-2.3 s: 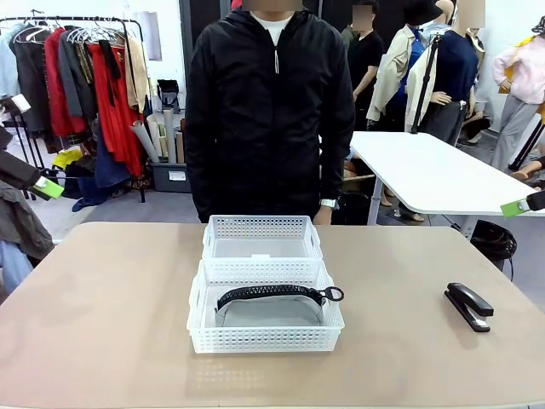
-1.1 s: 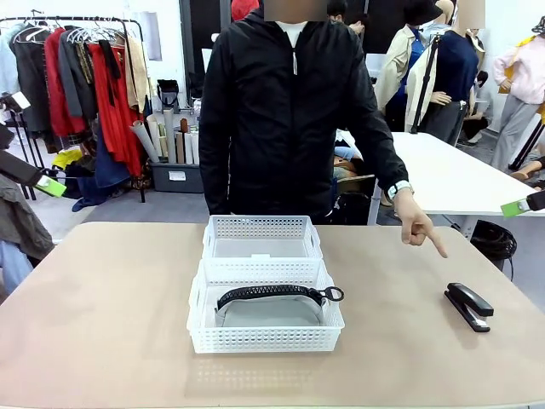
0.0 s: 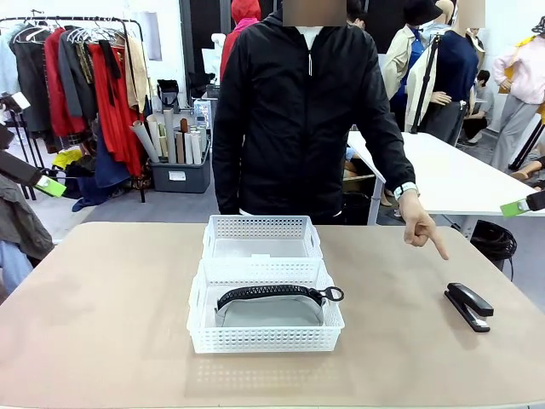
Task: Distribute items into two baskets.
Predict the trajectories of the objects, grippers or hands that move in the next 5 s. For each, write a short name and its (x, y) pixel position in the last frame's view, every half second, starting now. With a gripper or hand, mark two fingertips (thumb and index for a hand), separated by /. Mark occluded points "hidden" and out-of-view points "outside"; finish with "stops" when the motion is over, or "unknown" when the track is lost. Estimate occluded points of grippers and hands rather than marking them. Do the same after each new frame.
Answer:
robot's right gripper: (514, 210)/(501, 211) (488, 207)/(475, 209) (464, 222)/(450, 225) (474, 241)/(458, 248) (482, 255)/(465, 262) (489, 263)/(467, 269) (494, 275)/(467, 279) (489, 280)/(460, 285) (480, 280)/(451, 286) (478, 285)/(449, 291) (475, 288)/(446, 294)

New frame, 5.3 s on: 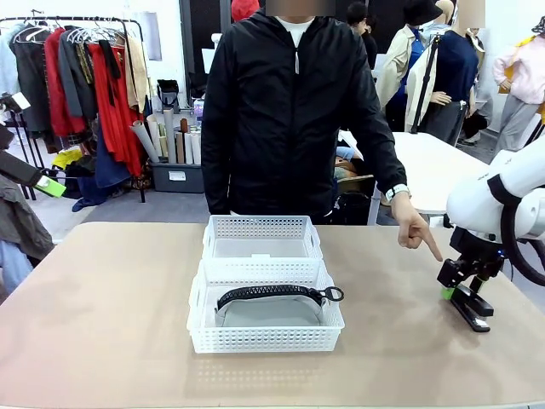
black stapler: (469, 307) (472, 307) (476, 307) (478, 284) (481, 245) (482, 218) (481, 210) stops
hand on the left: outside outside outside outside outside outside outside outside (266, 190)/(258, 200) (282, 174)/(265, 199) (286, 175)/(269, 199)
hand on the right: (403, 245)/(441, 261) (372, 239)/(397, 252) (342, 232)/(353, 243) (329, 230)/(335, 240) (327, 231)/(333, 240) (326, 231)/(332, 241) (325, 232)/(331, 241) (324, 232)/(330, 242) (323, 233)/(329, 242) (324, 232)/(330, 242) (330, 231)/(336, 241)
robot's right gripper: (473, 291)/(446, 297) (468, 297)/(453, 300) (467, 297)/(457, 299) (465, 292)/(455, 294) (468, 243)/(459, 246) (468, 204)/(460, 208) stops

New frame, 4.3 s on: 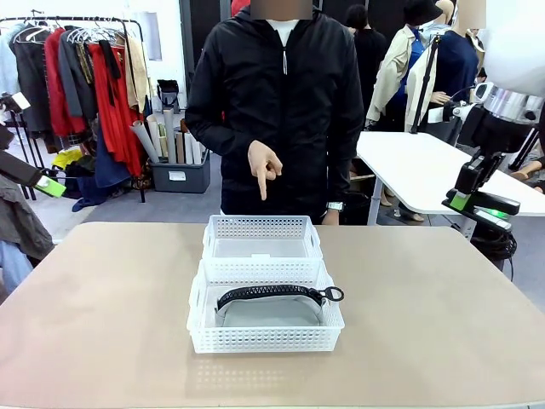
black stapler: (482, 209) (482, 209) (482, 209) (455, 195) (427, 181) (390, 180) (348, 187) (314, 196) (295, 206) (279, 215) (272, 223)
hand on the left: (280, 174)/(264, 199) (284, 175)/(267, 199) (289, 176)/(271, 199) (287, 178)/(270, 202) (286, 181)/(269, 204) (282, 180)/(265, 204) (278, 180)/(261, 204) (275, 180)/(257, 204) (271, 180)/(253, 204) stops
hand on the right: (322, 233)/(328, 242) (328, 232)/(334, 241) (334, 231)/(340, 240) (334, 231)/(340, 241) (335, 232)/(341, 241) (330, 232)/(336, 241) (326, 231)/(331, 241) (323, 231)/(329, 241) stops
robot's right gripper: (464, 203)/(457, 207) (464, 203)/(457, 207) (464, 203)/(457, 207) (456, 201)/(449, 205) (414, 176)/(407, 181) (367, 171)/(361, 176) (329, 178)/(324, 183) (298, 191)/(293, 196) (282, 203)/(277, 209) (270, 211)/(265, 217) (262, 219)/(257, 225)

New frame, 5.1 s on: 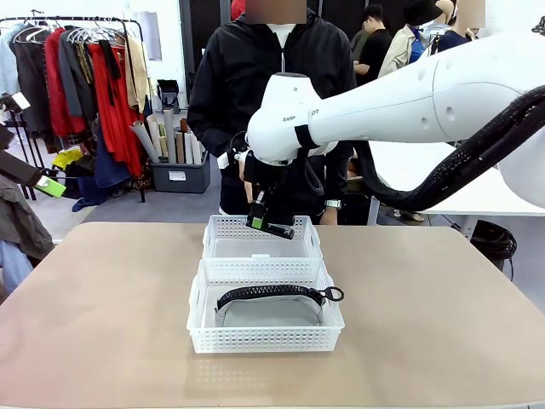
black stapler: (271, 224) (271, 224) (267, 231) (263, 239) (261, 243) (260, 248) stops
hand on the left: (267, 180)/(250, 203) (265, 179)/(248, 203) (247, 194)/(234, 212) (225, 213)/(218, 223) (211, 224)/(206, 231) (207, 228)/(202, 236) outside outside outside outside outside
robot's right gripper: (261, 220)/(257, 226) (262, 220)/(258, 227) (261, 228)/(257, 234) (254, 239)/(252, 245) (252, 241)/(250, 248) (253, 240)/(250, 250) (258, 222)/(252, 239) (261, 220)/(255, 238) (261, 220)/(255, 238) (261, 220)/(255, 239) (279, 208)/(272, 227)

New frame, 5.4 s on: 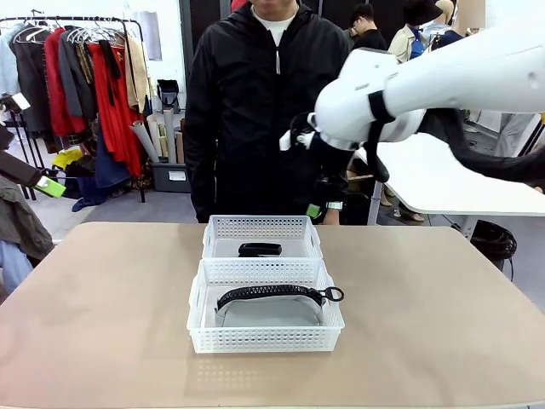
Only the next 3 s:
robot's right gripper: (317, 197)/(308, 215) (363, 190)/(356, 203) (402, 205)/(396, 204) (442, 226)/(437, 219) (455, 229)/(454, 222) (460, 213)/(458, 207) (461, 213)/(458, 208)

